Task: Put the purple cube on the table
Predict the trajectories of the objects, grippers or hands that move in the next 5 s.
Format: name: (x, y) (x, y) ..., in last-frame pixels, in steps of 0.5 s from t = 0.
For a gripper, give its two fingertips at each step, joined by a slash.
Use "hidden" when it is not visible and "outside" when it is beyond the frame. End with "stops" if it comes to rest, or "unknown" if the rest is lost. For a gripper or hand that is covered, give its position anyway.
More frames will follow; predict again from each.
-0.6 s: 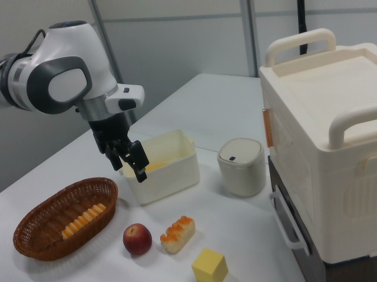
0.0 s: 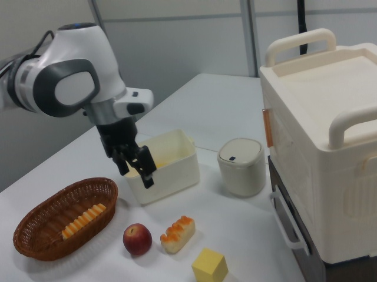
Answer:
gripper: (151, 186)/(129, 175) (201, 221)/(169, 207) outside outside outside outside outside outside outside (235, 257)/(205, 246) (192, 208)/(167, 200)

